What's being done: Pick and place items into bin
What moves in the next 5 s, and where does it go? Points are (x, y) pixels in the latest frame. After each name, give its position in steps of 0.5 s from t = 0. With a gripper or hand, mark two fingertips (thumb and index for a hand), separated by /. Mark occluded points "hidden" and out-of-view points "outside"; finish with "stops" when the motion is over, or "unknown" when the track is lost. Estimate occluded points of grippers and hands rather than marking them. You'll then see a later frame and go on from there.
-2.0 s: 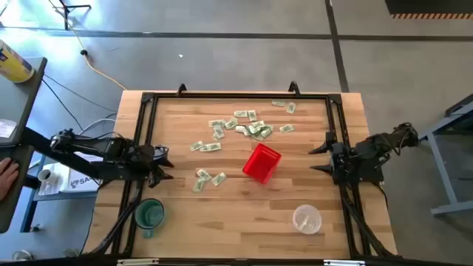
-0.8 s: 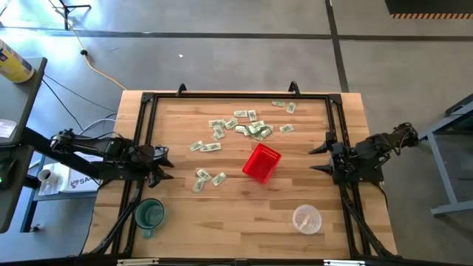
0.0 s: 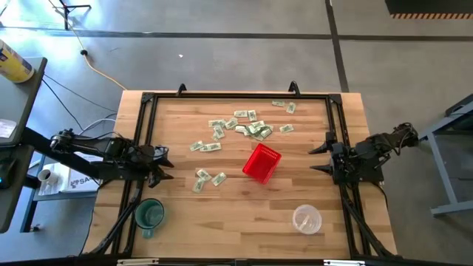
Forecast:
small white-green packet: (204, 175) (204, 175) (204, 175) (204, 175) (204, 175) (204, 175) (204, 175) (204, 175) hidden hidden (206, 163)
robot's left gripper: (173, 166)/(173, 178) (181, 165)/(183, 171) (185, 148)/(187, 150) (186, 144)/(187, 143) (192, 144)/(193, 141) (195, 150)/(197, 147) (196, 162)/(198, 162) (193, 173)/(199, 175) (192, 183)/(203, 189) (195, 177)/(197, 178) (218, 166)/(218, 166)
robot's right gripper: (310, 167)/(308, 154) (310, 167)/(308, 154) (310, 167)/(308, 154) (308, 161)/(308, 148) (308, 149)/(310, 137) (328, 129)/(324, 120) (315, 130)/(314, 125) (297, 145)/(303, 140) (299, 144)/(306, 139) stops

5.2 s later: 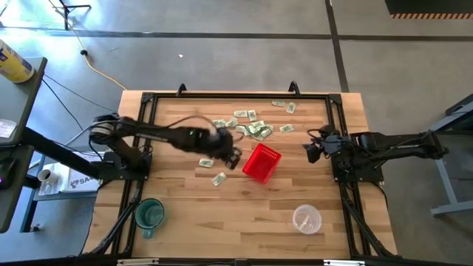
small white-green packet: (287, 129) (287, 129) (287, 129) (287, 129) (287, 129) (286, 129) (286, 129) hidden hidden (266, 162) (266, 161)
robot's left gripper: (233, 152)/(233, 152) (257, 159)/(259, 161) (238, 147)/(244, 154) (222, 141)/(229, 148) (203, 155)/(211, 161) (198, 166)/(205, 170) (199, 165)/(206, 169) (204, 165)/(211, 170) (205, 166)/(212, 171) (206, 167)/(213, 172) (208, 160)/(215, 163)
robot's right gripper: (302, 145)/(310, 139) (303, 149)/(310, 143) (292, 145)/(298, 136) (288, 131)/(292, 121) (288, 134)/(288, 124) (286, 135)/(287, 125) (287, 135)/(287, 133) (278, 138)/(278, 138) (264, 160)/(265, 159) (280, 130)/(288, 124) (283, 108)/(292, 104)

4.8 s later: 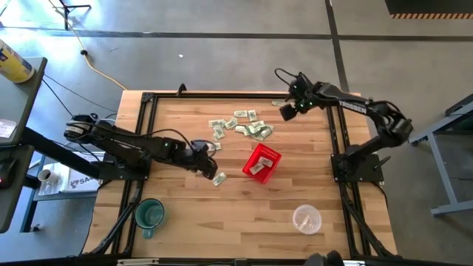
small white-green packet: hidden (291, 108) (291, 108) (290, 108) (289, 112) (287, 118) hidden (257, 158) stops
robot's right gripper: (286, 113)/(295, 109) (283, 110)/(292, 106) (288, 106)/(298, 105) (287, 109)/(293, 109) (288, 110)/(289, 110) (272, 137)/(272, 137) (263, 163)/(264, 158) (266, 137)/(275, 129) (274, 107)/(285, 105) (277, 123)/(286, 116) (276, 131)/(284, 123)

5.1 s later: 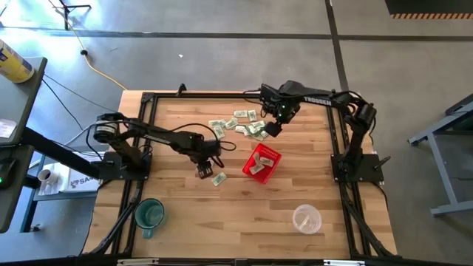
small white-green packet: (206, 163) hidden hidden (253, 169) stops
small white-green packet: (219, 179) (219, 179) (219, 179) (219, 179) hidden hidden (219, 179) hidden hidden hidden (262, 171)
robot's left gripper: (204, 157)/(206, 165) (212, 160)/(212, 161) (255, 158)/(255, 159) (243, 145)/(245, 156) (212, 164)/(216, 174) (213, 171)/(222, 181) (216, 171)/(223, 178) (221, 174)/(221, 174) (233, 163)/(233, 164) (257, 168)/(258, 169) (260, 158)/(263, 160)
robot's right gripper: (276, 132)/(283, 124) (283, 123)/(290, 115) (300, 120)/(310, 113) (297, 125)/(306, 117) (288, 127)/(294, 117) (286, 128)/(290, 118) (288, 124)/(294, 114) (278, 139)/(281, 133) (281, 138)/(281, 136) (282, 135)/(282, 133) (272, 121)/(276, 121)

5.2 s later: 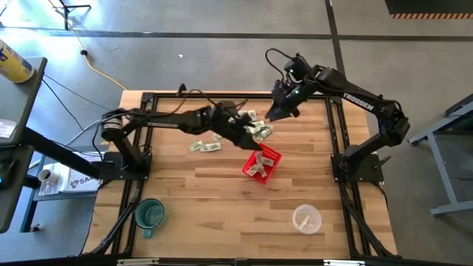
robot's left gripper: (259, 147)/(263, 149) (253, 124)/(256, 127) (251, 117)/(253, 121) stops

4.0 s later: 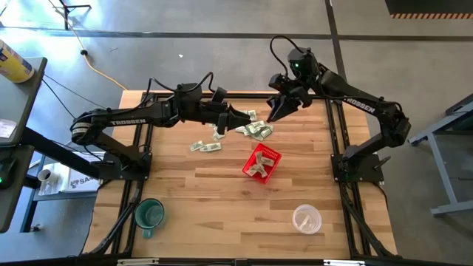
clear plastic cup: (307, 219) (307, 219) (307, 219) (307, 219) (307, 219) (307, 219) (307, 219) (310, 217) (310, 216) (316, 215) (322, 213)
hand on the right: outside outside outside outside outside outside (281, 256)/(291, 252) (284, 250)/(295, 245) (279, 255)/(289, 250) (279, 255)/(290, 249) (286, 250)/(297, 244)
robot's left gripper: (250, 117)/(251, 121) (250, 117)/(251, 121) (250, 117)/(251, 121) (250, 117)/(251, 121) (228, 125)/(234, 129) (210, 129)/(218, 134) (205, 129)/(212, 135) stops
robot's right gripper: (273, 120)/(269, 121) (273, 120)/(269, 120) (271, 119)/(267, 119) (266, 117)/(262, 116) (255, 110)/(253, 108) (276, 113)/(281, 111) (270, 101)/(275, 99) (277, 100)/(282, 98) (280, 100)/(285, 97) (267, 101)/(271, 100) (278, 103)/(283, 101)

